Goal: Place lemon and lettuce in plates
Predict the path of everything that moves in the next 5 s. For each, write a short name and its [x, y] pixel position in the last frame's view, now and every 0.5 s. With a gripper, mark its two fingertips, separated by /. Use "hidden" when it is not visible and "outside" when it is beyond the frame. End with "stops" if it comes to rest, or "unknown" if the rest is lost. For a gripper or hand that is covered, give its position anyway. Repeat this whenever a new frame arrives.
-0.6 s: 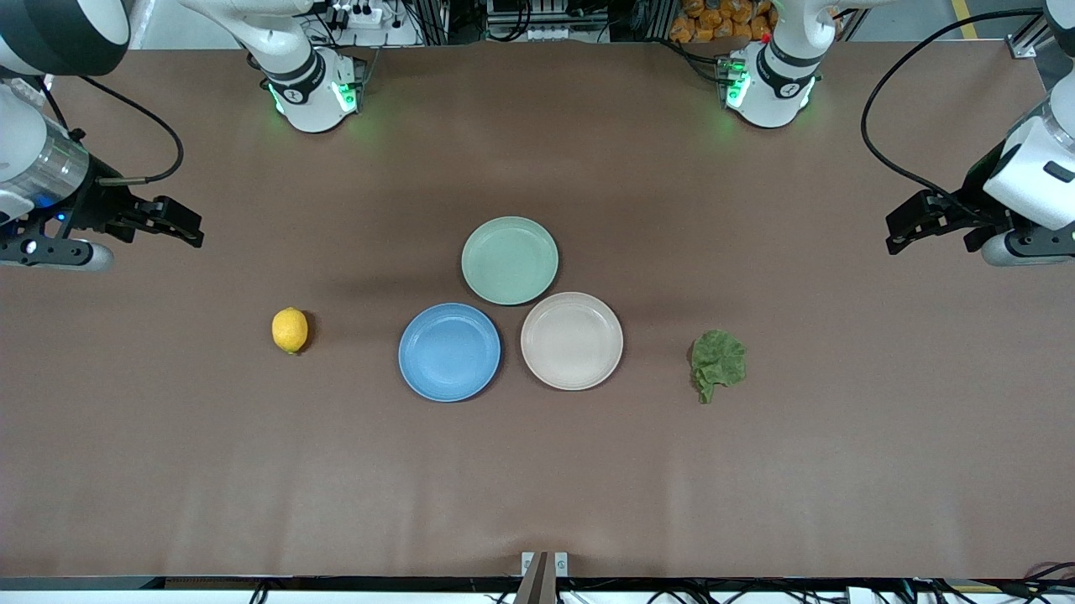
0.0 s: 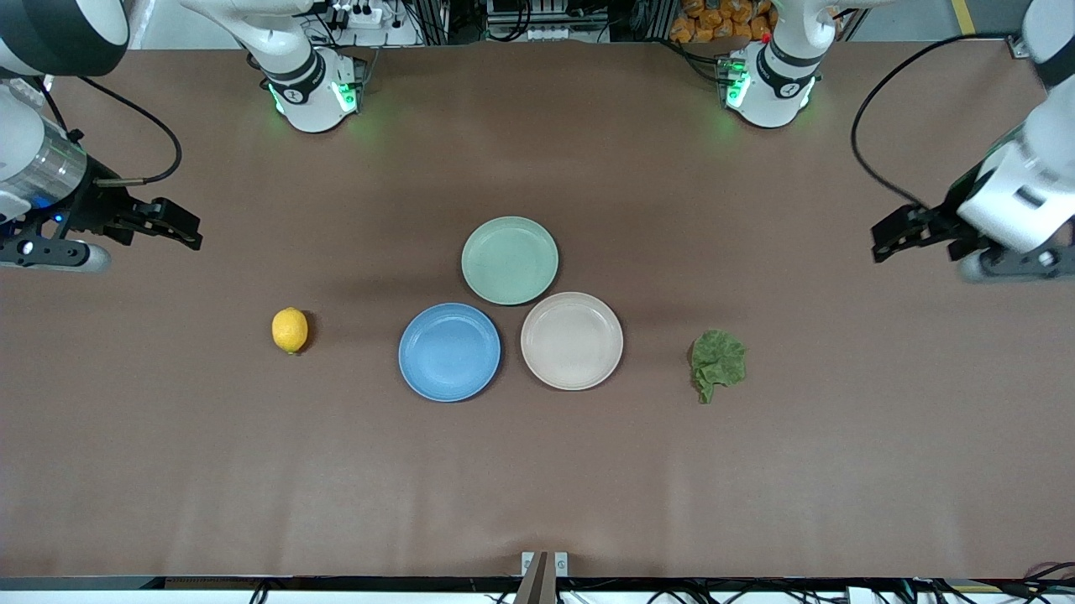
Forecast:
yellow lemon: [291, 331] [291, 331] [291, 331] [291, 331] [291, 331] [299, 331] [338, 331] [378, 332] [425, 340] [440, 351] [440, 351]
green lettuce leaf: [717, 362] [717, 362] [717, 362] [717, 362] [717, 362] [705, 360] [641, 346] [578, 332] [571, 341] stops
robot's left gripper: [878, 258]/[947, 255] [755, 332]/[811, 334] [695, 356]/[741, 358] [689, 357]/[732, 359] [694, 359]/[726, 360] [711, 368]/[714, 368] [659, 357]/[661, 357] [571, 325]/[577, 324] [577, 346]/[617, 338] [698, 323]/[758, 311] [822, 300]/[890, 291]
robot's right gripper: [134, 239]/[197, 243] [132, 241]/[195, 245] [189, 297]/[243, 301] [249, 336]/[294, 338] [268, 333]/[310, 334] [281, 333]/[311, 332] [294, 337]/[322, 336] [363, 335]/[393, 337] [420, 347]/[446, 352] [416, 349]/[455, 357] [367, 366]/[409, 376]

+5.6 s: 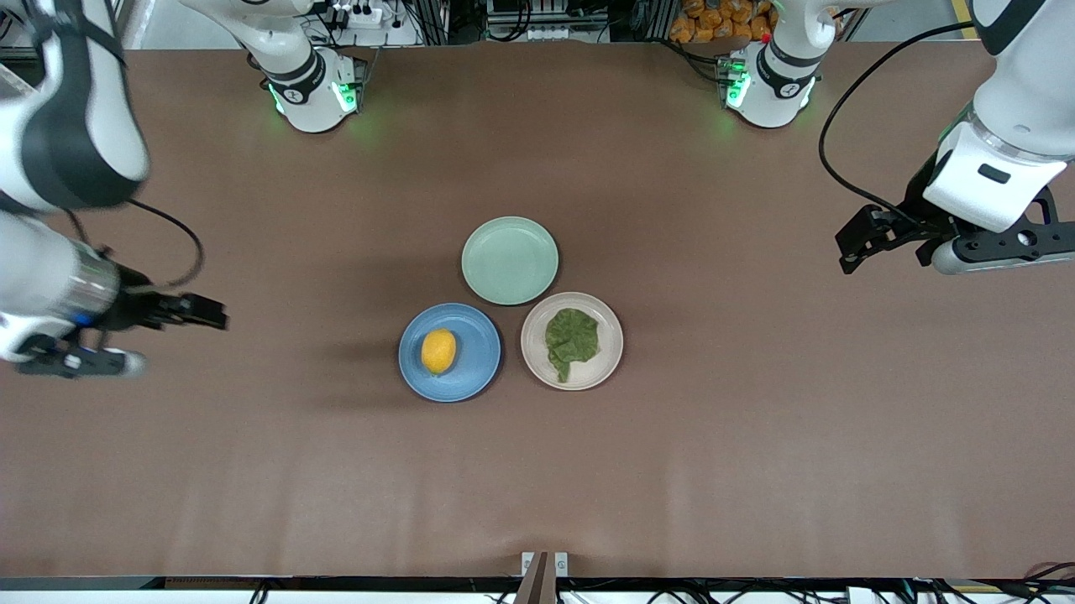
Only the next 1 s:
robot's right gripper: [165, 323]/[223, 322] [87, 279]/[157, 280] [94, 250]/[163, 252]

